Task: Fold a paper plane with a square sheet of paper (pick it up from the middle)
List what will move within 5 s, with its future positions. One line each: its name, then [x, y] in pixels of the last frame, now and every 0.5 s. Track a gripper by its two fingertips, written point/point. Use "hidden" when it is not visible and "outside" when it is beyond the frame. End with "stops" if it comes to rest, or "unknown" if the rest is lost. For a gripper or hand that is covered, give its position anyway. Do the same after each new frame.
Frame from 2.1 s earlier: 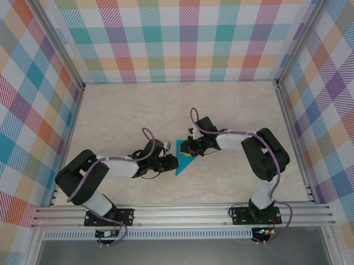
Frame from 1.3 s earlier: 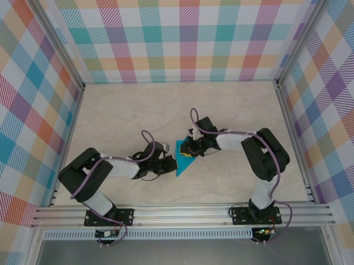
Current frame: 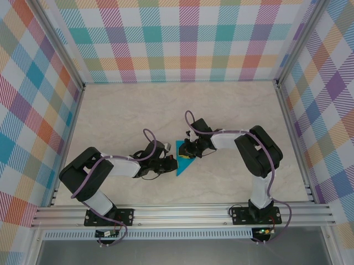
robot's left gripper: [178, 166]/[178, 166] [178, 168]/[179, 167] [179, 170]/[179, 170] [181, 172]/[181, 172] [180, 172]/[180, 172] [181, 174]/[181, 174] [177, 179]/[179, 179] [183, 166]/[184, 166] [185, 172]/[186, 172] [185, 174]/[186, 174] [185, 184]/[185, 184]

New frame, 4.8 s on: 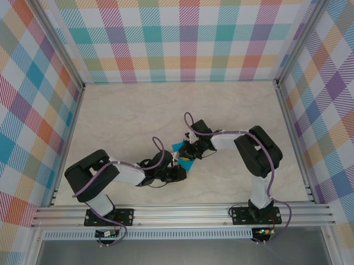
robot's left gripper: [186, 177]/[187, 177] [174, 178]/[176, 178] [169, 171]/[172, 170] [180, 166]/[181, 166] [183, 173]/[184, 173] [184, 176]/[185, 176] [184, 176]/[184, 176] [184, 176]/[184, 176] [181, 177]/[181, 177] [179, 170]/[181, 170] [183, 169]/[184, 169]

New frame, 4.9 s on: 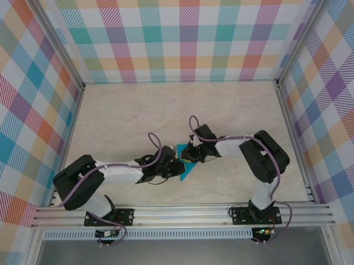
robot's left gripper: [183, 169]/[184, 169] [182, 171]/[182, 171] [181, 171]/[181, 171] [181, 171]/[181, 171] [181, 171]/[181, 171] [181, 171]/[181, 171] [181, 171]/[181, 171] [181, 171]/[181, 171] [177, 173]/[177, 173] [174, 175]/[174, 175] [172, 174]/[173, 174]
robot's right gripper: [182, 158]/[183, 159] [182, 158]/[184, 158] [182, 150]/[183, 150] [183, 154]/[184, 155] [184, 153]/[185, 153] [185, 148]/[186, 149] [188, 142]/[190, 143] [191, 138]/[193, 138] [189, 146]/[191, 146] [179, 159]/[181, 160] [181, 160]/[182, 160]

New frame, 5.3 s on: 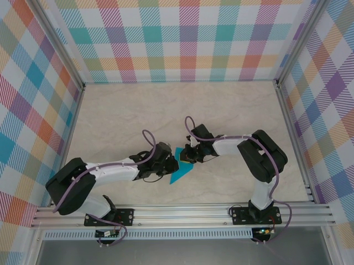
robot's left gripper: [176, 167]/[177, 166] [179, 168]/[180, 168] [176, 174]/[177, 173] [165, 180]/[169, 179] [175, 172]/[177, 171] [172, 179]/[175, 177] [176, 173]/[179, 172] [165, 173]/[169, 171] [179, 171]/[182, 169] [174, 179]/[177, 177] [170, 186]/[174, 185]

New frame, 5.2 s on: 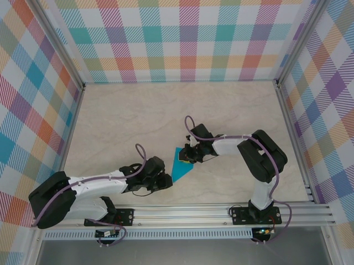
robot's left gripper: [167, 185]/[171, 184] [174, 166]/[177, 166] [172, 164]/[175, 164] [172, 167]/[175, 167] [172, 167]/[175, 167] [172, 167]/[174, 167] [172, 167]/[174, 166] [172, 167]/[174, 166] [170, 164]/[172, 163] [168, 160]/[171, 158] [159, 157]/[164, 155]
robot's right gripper: [180, 159]/[182, 160] [187, 155]/[193, 156] [190, 160]/[195, 162] [190, 161]/[195, 163] [189, 160]/[193, 163] [187, 160]/[191, 162] [183, 157]/[188, 160] [183, 152]/[188, 156] [180, 150]/[184, 153] [181, 154]/[182, 154] [181, 148]/[182, 149]

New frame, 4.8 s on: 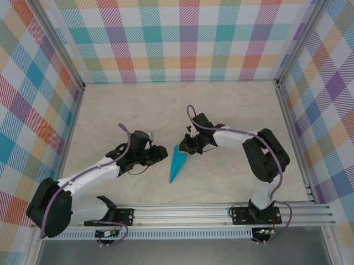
folded blue paper: [179, 160] [181, 156] [196, 155] [207, 161] [191, 163] [188, 164] [188, 164] [189, 166] stops
robot's left gripper: [163, 156]/[167, 154] [157, 159]/[162, 157] [154, 159]/[160, 157] [139, 159]/[146, 156] [135, 163]/[142, 159] [141, 168]/[149, 164] [151, 167]/[159, 163] [161, 164]/[168, 161] [176, 165]/[183, 164] [173, 162]/[181, 159] [173, 163]/[180, 161]
robot's right gripper: [179, 151]/[180, 152] [182, 144]/[183, 144] [193, 145]/[194, 145] [203, 151]/[204, 150] [178, 157]/[186, 155] [190, 154]/[202, 155] [191, 155]/[196, 157] [195, 161]/[196, 161] [199, 160]/[204, 162] [193, 172]/[194, 172] [194, 175]/[195, 175]

